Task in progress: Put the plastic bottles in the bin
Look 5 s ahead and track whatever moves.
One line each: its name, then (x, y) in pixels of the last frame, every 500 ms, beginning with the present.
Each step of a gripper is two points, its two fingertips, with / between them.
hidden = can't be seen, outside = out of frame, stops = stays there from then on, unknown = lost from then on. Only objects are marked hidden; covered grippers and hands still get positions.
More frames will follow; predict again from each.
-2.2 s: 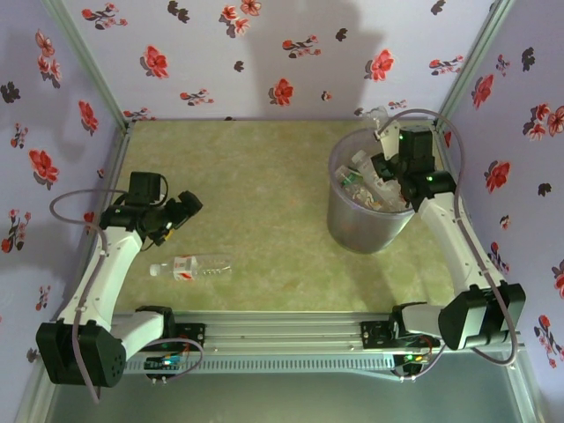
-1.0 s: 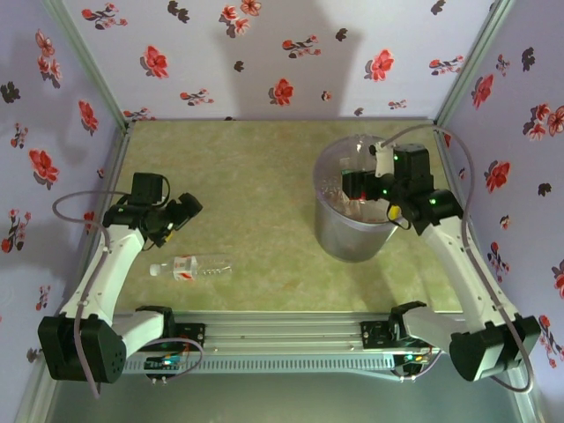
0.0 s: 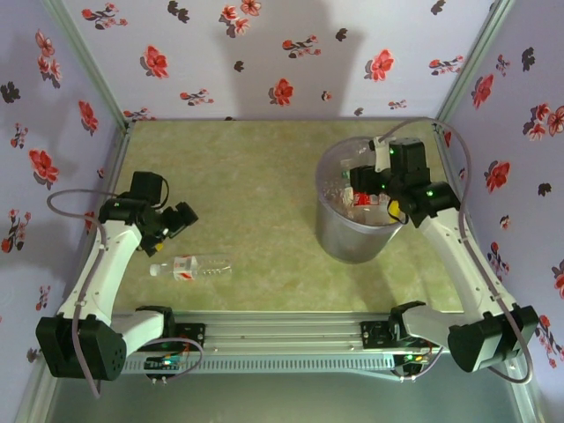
clear bottle with white cap and red-white label: (192, 267) (192, 267) (192, 267) (191, 256) (191, 229) (206, 203) (221, 178) (240, 152) (275, 126) (312, 112) (356, 143)
robot's left gripper: (163, 243)/(190, 221) (170, 272)/(189, 242) (182, 283)/(192, 251) (188, 274)/(191, 256) (184, 228)/(188, 213) (204, 163)/(211, 154) (227, 160)/(232, 152) (230, 156)/(235, 150) (202, 162)/(213, 146) (211, 173)/(221, 156) (224, 172)/(234, 157)
robot's right gripper: (356, 173)/(376, 170) (357, 162)/(388, 157) (359, 164)/(391, 157) (362, 171)/(393, 164) (348, 169)/(379, 161) (266, 172)/(292, 158) (233, 176)/(257, 164) (232, 181)/(247, 175) (238, 174)/(252, 168) (327, 133)/(346, 129) (385, 170)/(404, 171)

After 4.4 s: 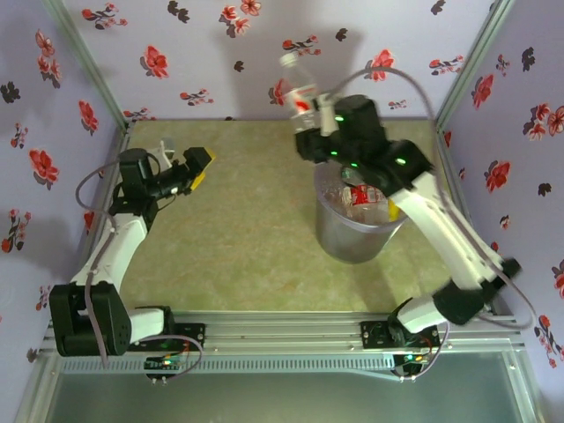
clear bottle with white cap and red-white label: (303, 106) (347, 137) (390, 167) (391, 171) (392, 174) (391, 176) (388, 176) (366, 173) (331, 167) (297, 162) (284, 160)
translucent plastic bin: (363, 198) (364, 199) (364, 199) (364, 199) (363, 199) (363, 198) (363, 198) (344, 196) (312, 193) (281, 189) (268, 188)
clear bottle with red label: (362, 183) (362, 184) (362, 185) (361, 185) (360, 185) (359, 185) (358, 186) (338, 184) (306, 181) (274, 178) (261, 177)
clear bottle with green label: (349, 187) (349, 187) (349, 187) (349, 187) (349, 187) (349, 187) (349, 187) (330, 184) (298, 179) (266, 175) (253, 173)
yellow bottle: (395, 204) (395, 206) (396, 207) (395, 206) (395, 205) (395, 204) (394, 204) (375, 199) (344, 192) (313, 185) (300, 182)
robot's left gripper: (204, 172)/(214, 155) (223, 173)/(234, 157) (224, 172)/(234, 157) (223, 171)/(233, 156) (219, 173)/(230, 157) (217, 172)/(227, 157) (215, 173)/(226, 158) (207, 175)/(219, 159) (196, 180)/(207, 164) (190, 189)/(202, 173) (189, 193)/(203, 177)
robot's right gripper: (300, 137)/(318, 132) (387, 164)/(407, 164) (378, 181)/(411, 183) (384, 156)/(408, 156) (382, 162)/(404, 163) (416, 153)/(443, 159) (413, 186)/(427, 191) (396, 178)/(405, 183) (355, 173)/(365, 178) (312, 164)/(323, 168) (314, 155)/(344, 162)

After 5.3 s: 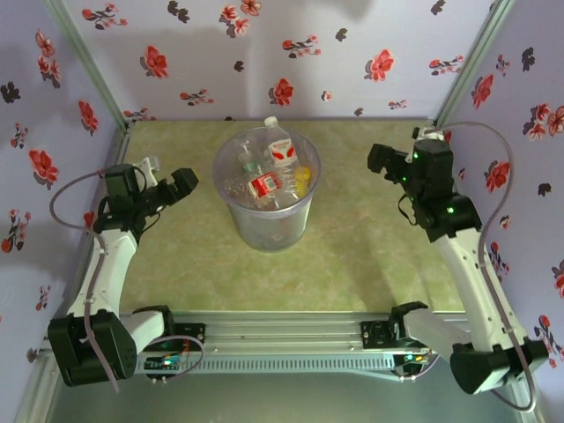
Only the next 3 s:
robot's left gripper: (176, 189)/(195, 176) (139, 222)/(168, 208) (137, 216)/(166, 203) (140, 205)/(169, 196) (149, 202)/(180, 197) stops
robot's right gripper: (378, 149)/(412, 159) (393, 204)/(426, 212) (389, 205)/(421, 212) (386, 198)/(417, 204) (381, 198)/(411, 204) (385, 193)/(415, 201) (385, 193)/(415, 201)

